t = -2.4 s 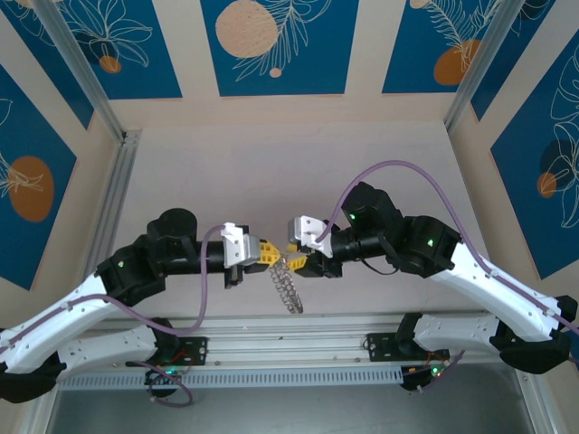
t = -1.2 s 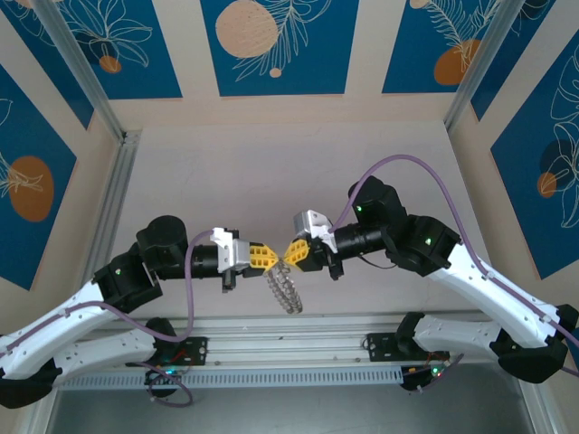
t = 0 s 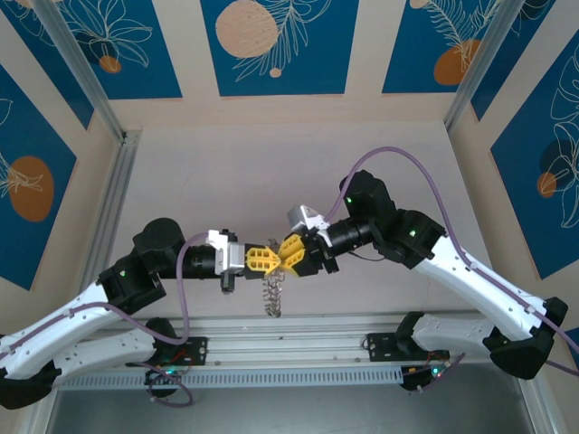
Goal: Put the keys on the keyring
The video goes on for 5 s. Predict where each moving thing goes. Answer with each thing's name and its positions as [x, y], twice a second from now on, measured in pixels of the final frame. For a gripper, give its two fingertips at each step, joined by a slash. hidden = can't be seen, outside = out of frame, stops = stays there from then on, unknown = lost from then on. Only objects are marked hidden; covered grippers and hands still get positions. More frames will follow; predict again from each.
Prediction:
large metal keyring disc: [273, 278] [275, 279] [275, 278] [274, 277] [278, 274] [281, 271] [281, 269] [283, 269] [280, 264] [277, 265] [272, 266]
key with yellow tag: [289, 269] hidden hidden [281, 273] [292, 270] [296, 267] [295, 266] [294, 263] [293, 247] [287, 249] [282, 252]
robot's left gripper: [280, 262]/[280, 263] [278, 263]/[278, 264] [277, 266]/[277, 267] [282, 262]/[282, 263] [285, 260]/[285, 260] [287, 257]/[287, 258] [285, 256]/[285, 257] [283, 250]/[284, 261] [268, 231]/[273, 252] [273, 237]/[278, 255] [278, 242]/[281, 255]
robot's right gripper: [280, 266]/[278, 258] [301, 275]/[298, 249] [285, 271]/[282, 252] [281, 265]/[281, 265] [285, 262]/[285, 262] [287, 260]/[287, 260] [286, 258]/[286, 258] [288, 259]/[288, 258] [289, 245]/[289, 245] [285, 246]/[285, 246] [282, 250]/[282, 250]

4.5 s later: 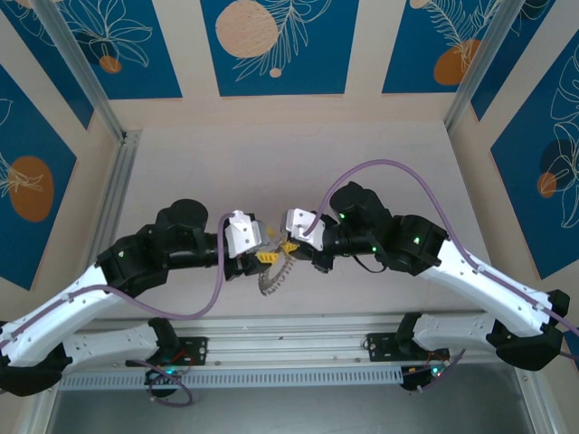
large metal keyring disc: [277, 265] [272, 266] [276, 268] [279, 270] [281, 272] [273, 275] [271, 276] [271, 274] [271, 273] [274, 272] [279, 273]
key with yellow tag: [287, 249] [282, 252] [287, 259] [292, 265] [295, 270] [294, 269] [293, 269] [294, 269] [294, 269] [295, 267] [298, 262]
robot's left gripper: [273, 237]/[278, 255] [278, 242]/[281, 254] [281, 249]/[281, 250] [278, 255]/[278, 256] [280, 256]/[280, 257] stops
robot's right gripper: [285, 246]/[285, 246] [282, 250]/[282, 250] [283, 254]/[283, 249] [290, 256]/[291, 245] [287, 265]/[287, 257] [286, 262]/[285, 256] [285, 267]/[284, 261] [282, 263]/[282, 263] [282, 265]/[282, 265] [287, 264]/[287, 264] [292, 261]/[292, 261]

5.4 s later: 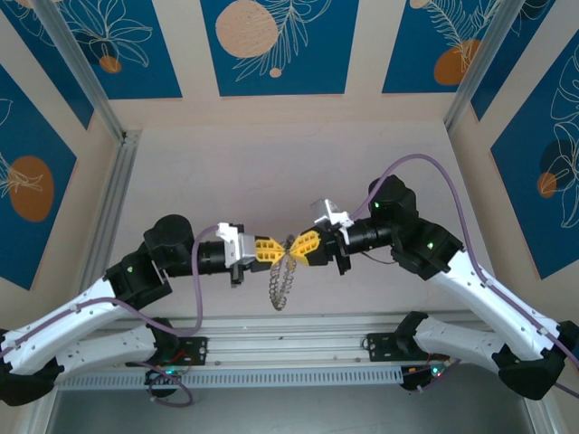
large metal keyring disc: [283, 273] [279, 253] [260, 243] [249, 231] [274, 221] [293, 225] stops
key with green tag: hidden hidden hidden [246, 239] [275, 227] [297, 235] [306, 233] stops
key with yellow tag: [299, 259] [280, 231] [264, 221] [259, 217] [298, 231] [320, 231] [328, 233] stops
key with yellow tag: hidden hidden hidden [238, 245] [269, 232] [289, 238] [297, 238] stops
robot's left gripper: [284, 252]/[285, 254] [245, 207]/[264, 227] [190, 213]/[216, 221] [195, 216]/[220, 224] [207, 213]/[231, 222] [209, 215]/[233, 224] [200, 214]/[236, 227] [174, 222]/[208, 223] [164, 211]/[197, 210] [160, 205]/[193, 204] [166, 204]/[197, 204]
robot's right gripper: [290, 254]/[290, 254] [276, 227]/[276, 227] [242, 220]/[242, 220] [259, 211]/[259, 211] [298, 229]/[299, 229] [319, 225]/[322, 225] [315, 209]/[338, 197] [367, 219]/[398, 219] [367, 215]/[397, 215] [364, 206]/[394, 202] [363, 201]/[392, 198]

